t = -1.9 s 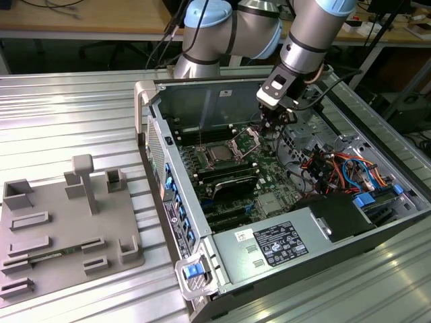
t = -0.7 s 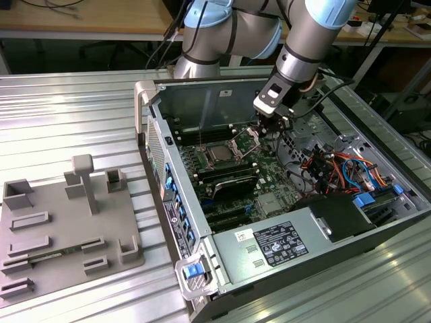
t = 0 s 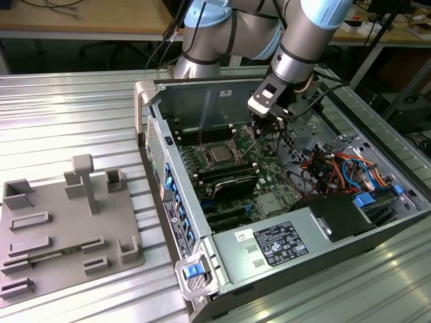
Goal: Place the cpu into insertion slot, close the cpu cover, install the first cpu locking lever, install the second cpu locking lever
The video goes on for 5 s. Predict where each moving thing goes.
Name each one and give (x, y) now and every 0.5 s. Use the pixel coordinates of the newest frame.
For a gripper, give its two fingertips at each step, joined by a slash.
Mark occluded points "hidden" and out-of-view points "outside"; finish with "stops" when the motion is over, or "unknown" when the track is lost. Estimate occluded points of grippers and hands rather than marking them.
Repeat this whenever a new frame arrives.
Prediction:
metal CPU socket cover: (243, 141) (240, 141) (235, 142) (225, 150) (222, 153) stops
gripper: (257, 133)/(257, 132) (249, 134)/(249, 134) (242, 137)/(242, 137) (236, 139)/(236, 139) (235, 140)/(235, 139) (232, 141)/(232, 141) (231, 141)/(231, 141) (231, 141)/(231, 141) (230, 142)/(230, 141) (225, 143)/(224, 143) (219, 145)/(219, 144)

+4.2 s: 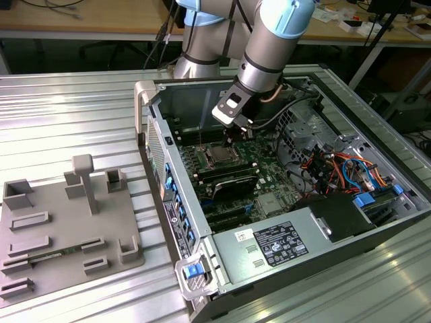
gripper: (228, 142)/(228, 142) (222, 144)/(222, 143) (217, 145)/(217, 145) (213, 148)/(213, 148) stops

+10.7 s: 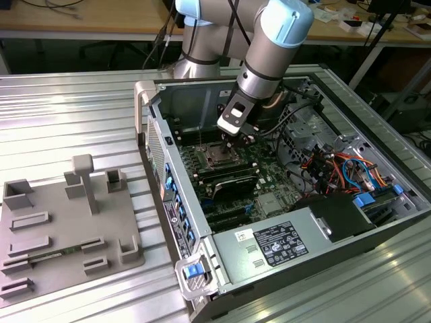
gripper: (227, 146)/(227, 146) (222, 147)/(222, 147) (218, 148)/(218, 147) (214, 148)/(214, 148) stops

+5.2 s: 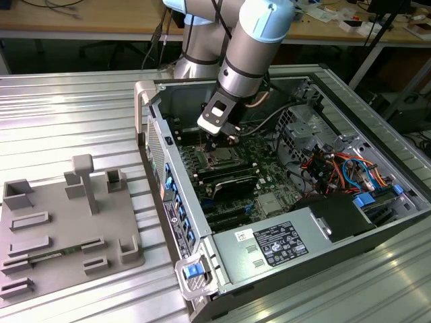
gripper: (213, 146)/(213, 146) (218, 145)/(218, 145) (220, 145)/(220, 145) (220, 145)/(220, 145) (221, 144)/(221, 143) (222, 140)/(222, 140) stops

